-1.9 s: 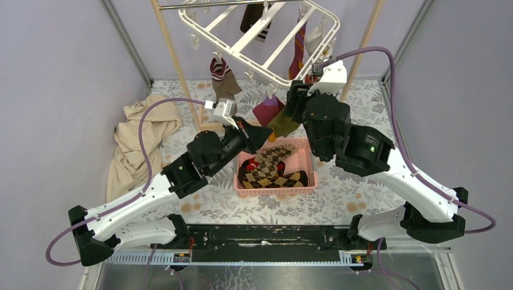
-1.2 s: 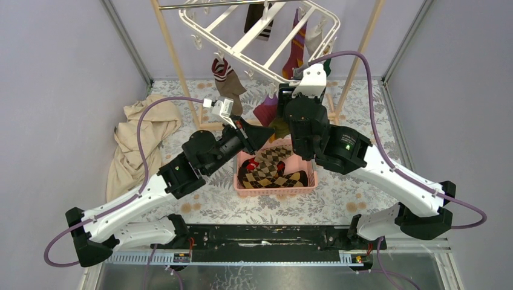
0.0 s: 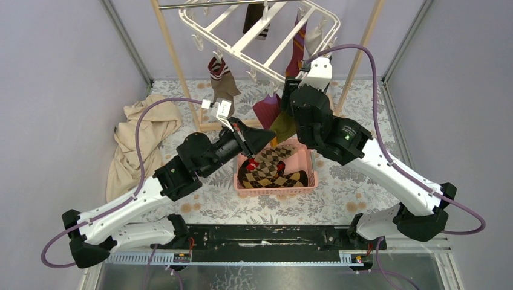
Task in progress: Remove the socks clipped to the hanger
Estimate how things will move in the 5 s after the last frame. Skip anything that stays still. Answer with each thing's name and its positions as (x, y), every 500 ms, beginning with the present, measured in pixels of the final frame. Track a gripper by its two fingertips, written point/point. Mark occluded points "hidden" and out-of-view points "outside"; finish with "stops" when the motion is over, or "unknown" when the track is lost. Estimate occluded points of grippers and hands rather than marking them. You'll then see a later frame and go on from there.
olive sock with orange toe: (288, 118) (288, 119) (289, 120) (289, 121) (285, 135) (275, 160) (270, 165) stops
purple and maroon sock: (269, 115) (273, 114) (275, 109) (276, 108) (277, 109) (279, 112) (278, 115) (275, 114) (275, 111) (279, 110) (281, 110)
robot's left gripper: (276, 133)/(276, 133) (278, 134)/(278, 134) (280, 135)/(280, 135) (279, 137)/(279, 137) (280, 138)/(280, 138) (280, 141)/(280, 141) (276, 156)/(276, 156) (267, 165)/(281, 166) (264, 161)/(283, 163) stops
robot's right gripper: (288, 89)/(306, 90) (287, 85)/(303, 86) (294, 84)/(297, 84) (290, 83)/(306, 85) (300, 79)/(306, 80) (301, 80)/(306, 81) (291, 98)/(316, 99) (309, 110)/(333, 113) (314, 114)/(334, 118) (299, 111)/(318, 112) (300, 111)/(310, 111)

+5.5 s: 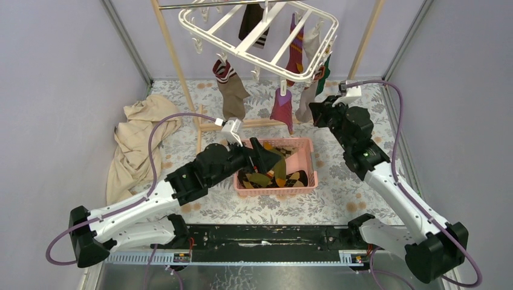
purple and maroon sock: (282, 110) (278, 111) (281, 111) (278, 111) (277, 111) (280, 111) (277, 113) (275, 117) (272, 121) stops
dark sock with white stripes: (254, 25) (250, 25) (251, 25) (253, 25) (251, 25) (252, 25) (250, 25) (251, 24) (252, 24) (252, 24) (266, 23)
robot's left gripper: (264, 154)/(281, 157) (259, 148)/(278, 151) (253, 132)/(274, 137) (260, 129)/(281, 137) (269, 126)/(290, 134) (276, 116)/(293, 122) (285, 115)/(287, 116) (283, 117)/(283, 117) (278, 123)/(278, 123) stops
robot's right gripper: (311, 104)/(311, 104) (303, 115)/(316, 112) (295, 124)/(306, 119) (297, 125)/(308, 120) (298, 129)/(310, 125) (301, 132)/(314, 127) (299, 132)/(312, 127) (296, 120)/(307, 114) (294, 97)/(303, 92) (288, 84)/(298, 81) (277, 86)/(290, 83)

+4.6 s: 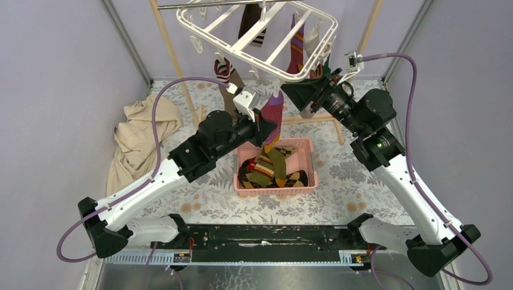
purple and maroon sock: (272, 122) (272, 124) (271, 125) (266, 127) (265, 127) (265, 128) (265, 128) (266, 129) (266, 137) (269, 146) (275, 155)
dark sock with white stripes: (252, 24) (263, 23) (254, 24) (255, 25) (252, 24) (254, 25) (255, 25) (254, 25) (253, 26) stops
robot's left gripper: (277, 124)/(277, 124) (278, 125)/(278, 125) (277, 126)/(277, 126) (272, 127)/(272, 127) (270, 129)/(270, 129) (272, 131)/(272, 131) (273, 132)/(273, 132) (274, 132)/(274, 132) (274, 134)/(274, 134) (276, 144)/(276, 144) (281, 153)/(281, 153)
robot's right gripper: (283, 84)/(293, 80) (278, 86)/(290, 83) (273, 93)/(285, 89) (271, 92)/(284, 88) (271, 87)/(285, 84) (268, 86)/(282, 84) (271, 83)/(281, 81) (275, 81)/(275, 81) (270, 82)/(281, 80) (282, 99)/(298, 96) (298, 117)/(318, 116)

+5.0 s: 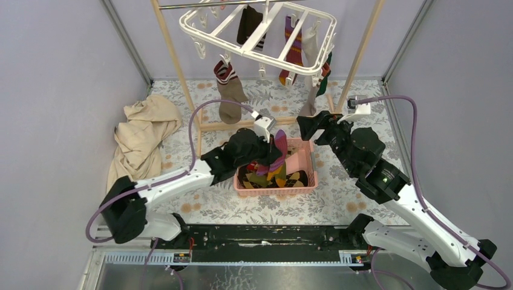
purple and maroon sock: (275, 155) (284, 167) stops
grey sock with red-striped cuff: (313, 95) (315, 91) (314, 92) (314, 91) (316, 94) (320, 100) (324, 107) (315, 110) (300, 112) (279, 114) (258, 116)
brown sock with striped cuff: (230, 91) (236, 93) (233, 93) (233, 94) (235, 94) (235, 94) (231, 93) (232, 94) (229, 91) (227, 74) (226, 57)
dark sock with white stripes: (252, 28) (244, 27) (248, 28) (247, 28) (251, 29) (250, 29) (247, 28) (249, 28) (251, 29) (280, 33) (310, 37)
purple sock with orange stripes: (291, 50) (289, 52) (290, 51) (290, 51) (291, 51) (291, 51) (291, 51) (291, 51) (291, 52) (303, 58) (316, 63)
white sock: (310, 53) (309, 53) (309, 53) (310, 53) (311, 52) (311, 52) (310, 53) (312, 52) (311, 55) (318, 75) (324, 94)
dark green sock: (325, 71) (322, 71) (324, 70) (324, 70) (326, 68) (327, 68) (322, 73) (324, 70) (322, 72) (314, 85) (307, 98)
robot's left gripper: (282, 153)/(282, 153) (285, 152)/(299, 159) (281, 140)/(299, 148) (270, 136)/(289, 143) (267, 138)/(287, 146) (273, 138)/(293, 147) (287, 128)/(307, 140) (283, 122)/(305, 133) (263, 120)/(286, 129) (235, 119)/(259, 125) (229, 120)/(253, 125)
robot's right gripper: (299, 116)/(319, 117) (309, 111)/(329, 115) (309, 104)/(329, 108) (305, 101)/(315, 104) (316, 98)/(316, 98) (324, 108)/(324, 108) (328, 118)/(328, 118) (323, 119)/(323, 119) (292, 115)/(292, 115) (242, 118)/(242, 118) (239, 129)/(239, 129)

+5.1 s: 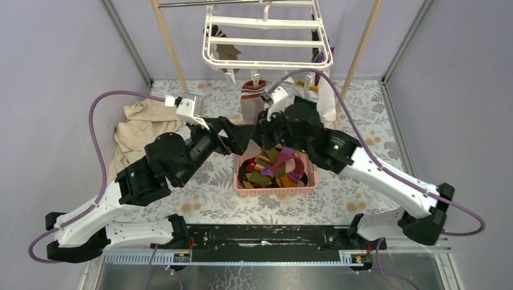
grey sock with red-striped cuff: (252, 116) (262, 119) (272, 122) (275, 121) (265, 119) (233, 121) (233, 121) (248, 127) (259, 129) (268, 130) (271, 129)
brown sock with striped cuff: (225, 52) (225, 60) (225, 69) (219, 71) (211, 67) (215, 56) (236, 41) (220, 54) (209, 59) (210, 57) (215, 61)
dark sock with white stripes: (317, 38) (304, 35) (292, 31) (275, 29) (271, 27) (309, 33) (327, 46) (298, 36) (289, 31) (303, 33) (299, 30)
purple sock with orange stripes: (319, 65) (320, 65) (322, 64) (312, 61) (302, 60) (312, 72) (318, 78) (312, 72) (307, 71) (319, 72) (306, 77)
white sock: (326, 99) (329, 93) (332, 87) (327, 78) (318, 76) (310, 97) (305, 104) (315, 94) (320, 88) (332, 88) (311, 74)
dark green sock: (305, 102) (316, 102) (326, 102) (325, 95) (314, 93) (297, 110) (280, 110) (303, 108) (314, 104) (316, 103) (305, 100)
robot's left gripper: (230, 120)/(255, 125) (241, 116)/(267, 121) (224, 104)/(251, 106) (241, 98)/(269, 102) (215, 107)/(242, 107) (183, 118)/(208, 115) (192, 118)/(218, 117) (213, 109)/(240, 108) (229, 95)/(254, 94) (242, 91)/(265, 91) (250, 89)/(274, 88)
robot's right gripper: (248, 133)/(248, 133) (268, 138)/(268, 138) (272, 142)/(272, 142) (273, 143)/(273, 143) (247, 142)/(247, 142) (215, 142)/(215, 142) (228, 149)/(228, 149) (237, 155)/(237, 155) (249, 155)/(249, 155) (264, 152)/(264, 152) (268, 153)/(268, 153)

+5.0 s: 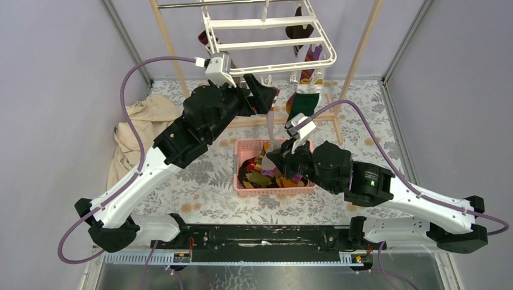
grey sock with red-striped cuff: (271, 129) (274, 129) (275, 129) (277, 127) (277, 126) (272, 125) (253, 120) (225, 111) (217, 98) (227, 107) (237, 113)
brown sock with striped cuff: (216, 61) (216, 64) (211, 67) (211, 68) (212, 64) (215, 64) (217, 62) (215, 55) (229, 42) (235, 38) (229, 46)
dark sock with white stripes: (299, 30) (292, 30) (282, 30) (288, 28) (292, 30) (293, 30) (298, 30) (301, 34) (326, 45) (326, 47) (317, 43)
white sock: (309, 73) (316, 77) (321, 81) (321, 81) (325, 82) (325, 85) (319, 88) (314, 93) (305, 102) (296, 104) (308, 104)
dark green sock: (305, 100) (313, 100) (318, 98) (315, 98) (315, 100) (314, 100) (306, 103) (297, 108) (281, 118) (272, 116) (287, 114)
robot's left gripper: (250, 89)/(274, 88) (256, 85)/(280, 83) (263, 85)/(286, 83) (258, 87)/(278, 85) (230, 87)/(250, 82) (203, 79)/(223, 71) (189, 80)/(208, 71) (180, 96)/(200, 88) (167, 106)/(188, 97) (176, 106)/(195, 98) (202, 93)/(218, 86)
robot's right gripper: (268, 153)/(268, 153) (269, 153)/(269, 153) (270, 153)/(270, 153) (274, 154)/(274, 154) (276, 153)/(276, 153) (270, 153)/(270, 153) (256, 151)/(256, 151) (212, 139)/(212, 139) (201, 110)/(201, 110) (224, 132)/(224, 132) (238, 136)/(238, 136)

